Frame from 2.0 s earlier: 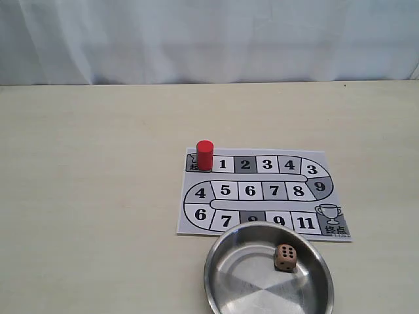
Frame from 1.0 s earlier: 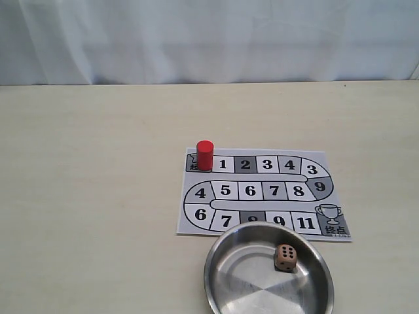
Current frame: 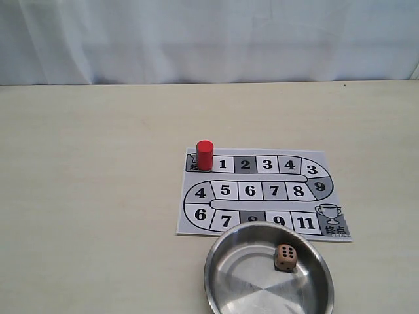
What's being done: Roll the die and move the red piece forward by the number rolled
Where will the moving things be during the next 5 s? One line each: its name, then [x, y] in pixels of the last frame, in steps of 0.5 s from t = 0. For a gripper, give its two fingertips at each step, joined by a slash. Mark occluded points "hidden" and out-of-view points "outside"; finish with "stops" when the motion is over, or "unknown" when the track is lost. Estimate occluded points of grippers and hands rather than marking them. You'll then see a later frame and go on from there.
wooden die: [285, 258] [285, 258] [285, 258] [285, 258] [285, 258] [285, 258] [285, 258] [285, 258] [280, 255] stops
robot's right gripper: outside [399, 176]/[402, 176] [294, 235]/[322, 235] [268, 243]/[296, 257] [267, 243]/[304, 266] [265, 234]/[300, 249] [260, 247]/[298, 258] [262, 254]/[299, 263] [255, 250]/[291, 258] [254, 256]/[290, 265] [261, 253]/[285, 260]

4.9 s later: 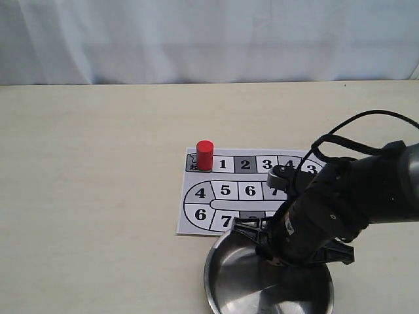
wooden die: [278, 254] hidden hidden hidden [305, 183] [279, 181] [259, 180] stops
robot's right gripper: [259, 253]/[286, 261] [257, 243]/[281, 248] [303, 195]/[327, 196] [378, 177]/[402, 177] [325, 178]/[345, 175] [292, 184]/[343, 171] [294, 189]/[347, 179] [287, 172]/[310, 171] [266, 190]/[286, 189] [251, 199]/[269, 195] [254, 200]/[272, 195]

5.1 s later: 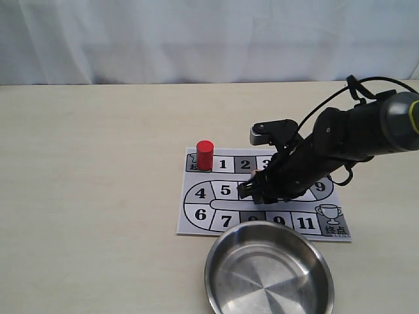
red cylindrical game piece: [205, 156] [205, 156] [205, 156] [205, 156] [205, 156] [208, 152] [219, 152] [230, 146] [240, 141] [250, 141] [260, 146]
robot's right gripper: [254, 200]/[272, 195] [236, 164]/[263, 158] [196, 138]/[223, 130] [193, 145]/[225, 139] [186, 151]/[215, 143] [192, 151]/[209, 146] [211, 146]/[229, 143] [212, 146]/[229, 143] [227, 132]/[245, 130] [228, 147]/[245, 143] [252, 131]/[270, 128]

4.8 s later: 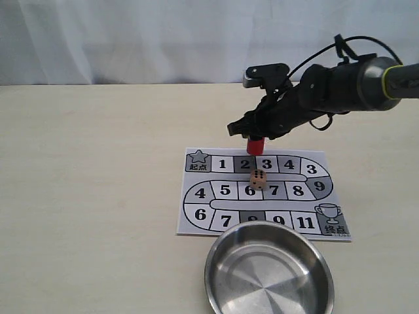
red cylindrical game piece: [257, 141] [266, 155] [282, 144] [297, 142] [301, 156] [310, 148] [317, 148] [321, 162] [319, 171] stops
robot's right gripper: [242, 135]/[259, 131] [252, 147]/[269, 144] [255, 144]/[272, 141] [282, 134]/[300, 132] [288, 149]/[306, 147] [291, 132]/[310, 130] [305, 156]/[324, 154] [315, 160]/[335, 158] [304, 166]/[323, 163] stops

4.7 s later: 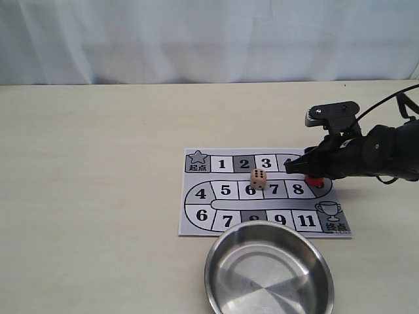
robot's right gripper: [304, 166]/[323, 162] [303, 167]/[323, 163] [295, 174]/[330, 169] [303, 137]/[335, 135] [336, 135]/[351, 136] [371, 152]/[374, 152] outside outside stops

